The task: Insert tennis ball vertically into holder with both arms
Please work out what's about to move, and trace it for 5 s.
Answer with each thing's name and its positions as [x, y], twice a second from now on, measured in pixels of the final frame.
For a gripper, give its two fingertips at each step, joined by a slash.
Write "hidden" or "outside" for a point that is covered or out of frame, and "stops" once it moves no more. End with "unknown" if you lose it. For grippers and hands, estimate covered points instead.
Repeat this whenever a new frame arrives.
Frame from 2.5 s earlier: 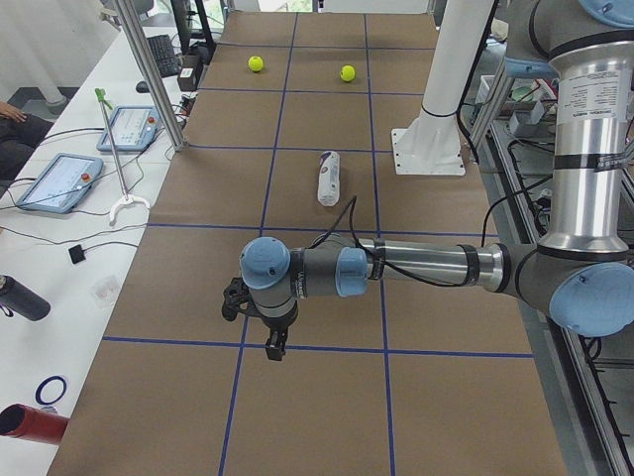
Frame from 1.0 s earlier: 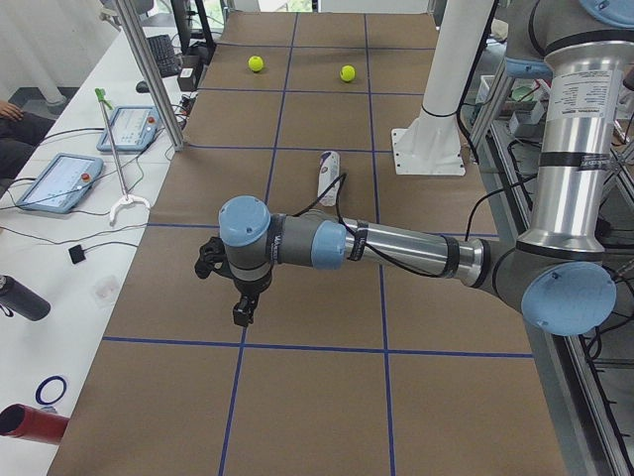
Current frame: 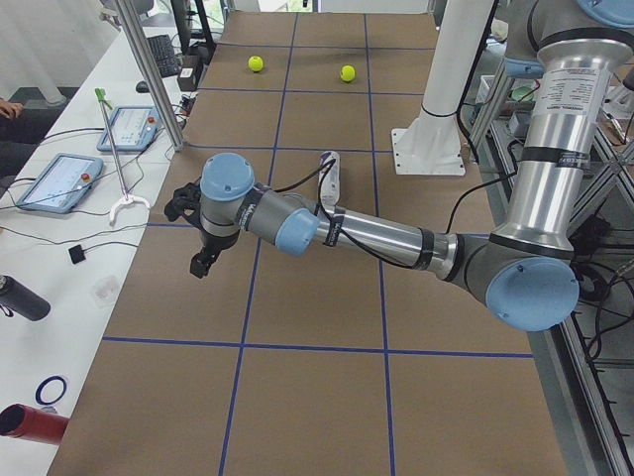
robot's left gripper: [204, 273]/[227, 245] [205, 209]/[233, 192] [216, 151]/[244, 141] [257, 135]/[283, 128] [284, 132]/[309, 129] [294, 139]/[318, 138] [309, 148]/[332, 148] [317, 152]/[340, 154] [317, 153]/[340, 156] [315, 156]/[337, 158] [316, 162]/[338, 164]

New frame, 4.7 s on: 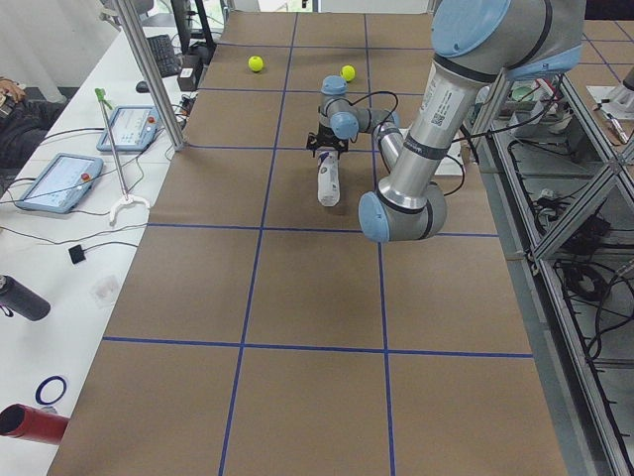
clear tennis ball can: [328, 178] [328, 178] [328, 178] [328, 178] [328, 178] [329, 178] [328, 162] [327, 144] [326, 119] [322, 99] [308, 102]
robot's left gripper: [315, 158]/[337, 160] [317, 164]/[339, 165] [317, 165]/[339, 166] [317, 165]/[339, 166] [318, 165]/[339, 167] [319, 166]/[338, 167] [319, 160]/[337, 162] [317, 128]/[335, 129] [317, 92]/[336, 92] [311, 69]/[330, 68] [293, 63]/[312, 58]

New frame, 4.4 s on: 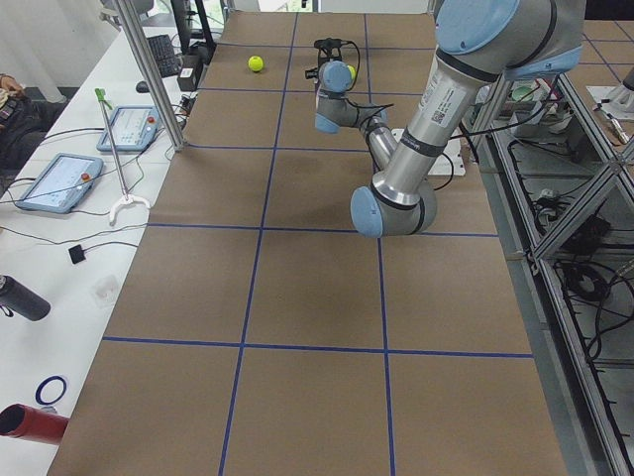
clear tennis ball can: [325, 98] [311, 101] [297, 104] [296, 110] [298, 117] [301, 124] stops
robot's left gripper: [313, 73]/[333, 72] [297, 61]/[317, 57] [282, 80]/[301, 74] [287, 98]/[305, 92] [288, 100]/[305, 96] [289, 103]/[307, 99] [289, 106]/[310, 100] [290, 107]/[311, 101] [290, 113]/[311, 107] stops

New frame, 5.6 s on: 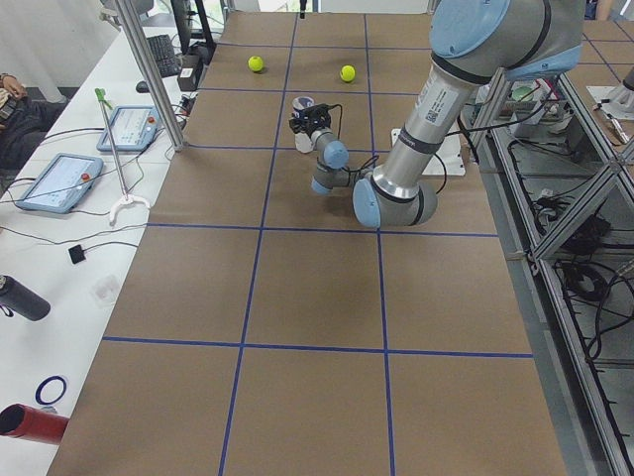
yellow tennis ball: [348, 73] [348, 73] [348, 73] [348, 73] [348, 73] [347, 73] [347, 73] [347, 73] [336, 75] [324, 78] [319, 75]
robot's right gripper: [303, 19]/[304, 12] [310, 42]/[312, 35] [334, 58]/[336, 49] [346, 61]/[346, 52] [346, 69]/[345, 60] [347, 77]/[346, 68] [349, 80]/[349, 71] [348, 80]/[347, 73] [338, 79]/[338, 73] [321, 88]/[323, 80] [318, 82]/[321, 76]

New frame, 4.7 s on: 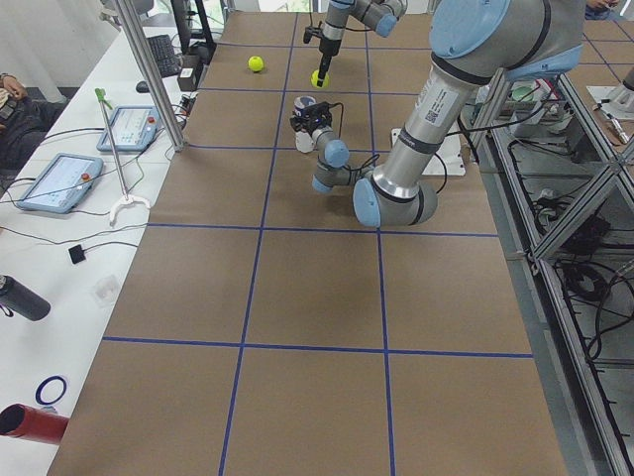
yellow tennis ball: [320, 78] [318, 74] [314, 84] [310, 95] [307, 115] [306, 141] stops
robot's right gripper: [319, 86]/[322, 79] [317, 80]/[321, 74] [309, 84]/[314, 78] [307, 87]/[312, 81] [305, 89]/[312, 80] [304, 87]/[311, 78] [287, 72]/[293, 63] [269, 59]/[273, 49] [259, 53]/[262, 43] [254, 49]/[257, 39] [253, 46]/[255, 35]

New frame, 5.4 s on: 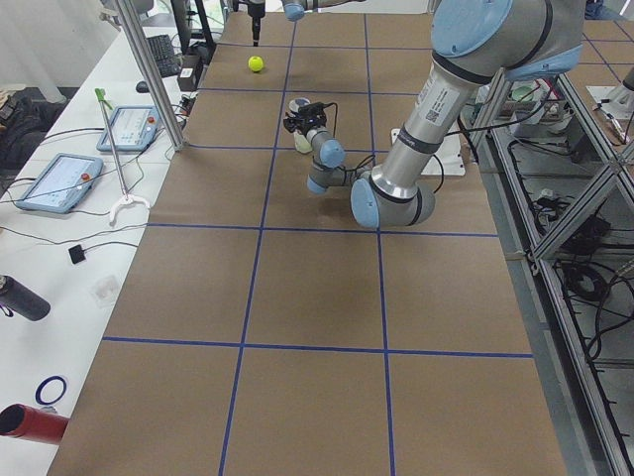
yellow tennis ball: [256, 63] [256, 63] [256, 63] [256, 63] [255, 63] [254, 63] [253, 63] [252, 64] [251, 65] [274, 73] [294, 80]
robot's right gripper: [257, 46]/[257, 36] [257, 53]/[256, 43] [257, 57]/[257, 47] [258, 61]/[257, 51] [259, 66]/[259, 57] [259, 70]/[259, 61] [257, 71]/[257, 63] [249, 65]/[250, 58] [255, 72]/[258, 66] [279, 75]/[284, 70] [297, 89]/[302, 83]

